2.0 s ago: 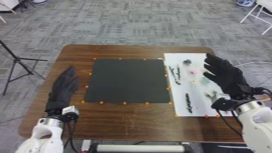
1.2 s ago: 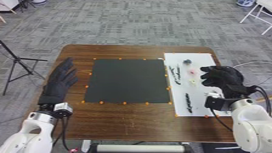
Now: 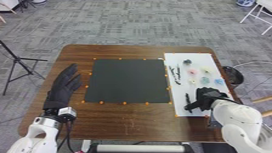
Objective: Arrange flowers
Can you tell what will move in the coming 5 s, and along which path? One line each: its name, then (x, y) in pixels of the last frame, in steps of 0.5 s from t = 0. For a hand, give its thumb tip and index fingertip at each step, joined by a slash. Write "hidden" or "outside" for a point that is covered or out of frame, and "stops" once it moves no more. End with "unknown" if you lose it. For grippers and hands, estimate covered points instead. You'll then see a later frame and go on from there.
single leafy green stem: (188, 103) (188, 103) hidden hidden hidden hidden hidden hidden hidden hidden (102, 91)
left hand: (62, 74)/(75, 64) (62, 74)/(76, 64) (62, 74)/(76, 64) (58, 71)/(73, 61) (60, 58)/(76, 47) (76, 32)/(96, 21) (99, 13)/(119, 5) (109, 9)/(129, 3) (119, 5)/(140, 1) (122, 3)/(144, 0) (122, 4)/(144, 0)
right hand: (184, 108)/(198, 91) (182, 108)/(185, 95) (182, 105)/(184, 98) (175, 88)/(178, 81) (153, 68)/(156, 59) (125, 72)/(126, 63) (114, 83)/(114, 74) (110, 87)/(110, 79) (106, 91)/(106, 84) (103, 93)/(103, 86) (102, 93)/(102, 86)

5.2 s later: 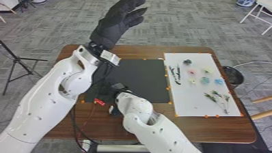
left hand: (122, 5)/(144, 0) (120, 6)/(142, 0) (122, 6)/(143, 0) (118, 6)/(139, 0) (120, 7)/(141, 0) (122, 7)/(143, 0) (120, 7)/(141, 0) (117, 8)/(138, 0) (113, 9)/(134, 0) (109, 9)/(129, 0) (108, 10)/(128, 0)
right hand: (101, 93)/(102, 87) (100, 95)/(101, 87) (97, 93)/(97, 87) (96, 93)/(97, 86) (96, 95)/(98, 88) (97, 95)/(99, 88) (97, 93)/(99, 86) (98, 94)/(100, 86) (99, 96)/(101, 88) (99, 98)/(101, 90) (100, 99)/(102, 91)

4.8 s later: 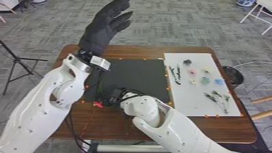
left hand: (107, 10)/(127, 0) (109, 11)/(130, 0) (110, 10)/(131, 0) (109, 10)/(130, 0) (103, 14)/(125, 3) (79, 28)/(99, 15) (57, 47)/(75, 35) (61, 77)/(77, 63) (60, 78)/(75, 65) (58, 80)/(74, 66) (56, 81)/(72, 67)
right hand: (100, 99)/(102, 91) (100, 99)/(103, 91) (98, 93)/(104, 85) (98, 90)/(104, 83) (106, 85)/(111, 79) (141, 70)/(145, 63) (185, 57)/(190, 52) (209, 77)/(225, 69) (225, 82)/(245, 73) (222, 91)/(240, 82) (218, 99)/(235, 90)

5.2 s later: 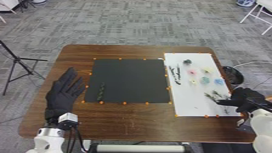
branched light green sprig: (218, 101) (218, 100) (218, 99) (191, 93) (163, 87) (140, 83) (132, 85) (124, 87) stops
left hand: (56, 82)/(71, 68) (54, 84)/(70, 71) (53, 86)/(69, 74) (54, 86)/(70, 75) (56, 87)/(71, 75) (57, 87)/(72, 75) (62, 84)/(77, 73) (67, 82)/(81, 70) (68, 81)/(83, 69) (68, 81)/(83, 69) (66, 82)/(81, 70)
right hand: (217, 102)/(233, 93) (216, 105)/(225, 96) (215, 107)/(218, 99) (188, 100)/(191, 92) (161, 94)/(164, 86) (139, 89)/(141, 81) (133, 91)/(134, 83) (127, 92)/(127, 84) (124, 94)/(124, 85) (122, 95)/(125, 85) (118, 92)/(126, 80)

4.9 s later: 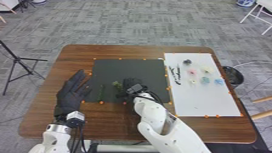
left hand: (67, 82)/(82, 70) (61, 85)/(77, 72) (61, 86)/(76, 73) (60, 86)/(76, 73) (60, 86)/(76, 73) (61, 86)/(76, 73) (60, 86)/(76, 73) stops
right hand: (117, 96)/(125, 84) (122, 79)/(133, 65) (121, 83)/(132, 78) (123, 86)/(133, 83) (123, 89)/(133, 84) (121, 85)/(133, 81) (134, 77)/(146, 70) (157, 67)/(169, 55) (169, 75)/(179, 62) (175, 78)/(180, 67) (175, 79)/(176, 70)

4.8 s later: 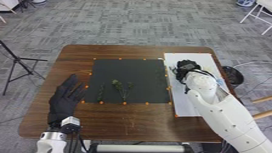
dark V-shaped stem: (177, 74) (173, 79) (161, 84) (153, 87) (148, 89) (146, 90) stops
right hand: (177, 78)/(178, 69) (172, 81)/(173, 72) (163, 85)/(165, 76) (155, 89)/(157, 79) (150, 90)/(153, 81) (147, 91)/(150, 81) (145, 91)/(149, 81) (144, 87)/(154, 76) (156, 82)/(167, 70) (186, 77)/(194, 64) (189, 83)/(194, 71)

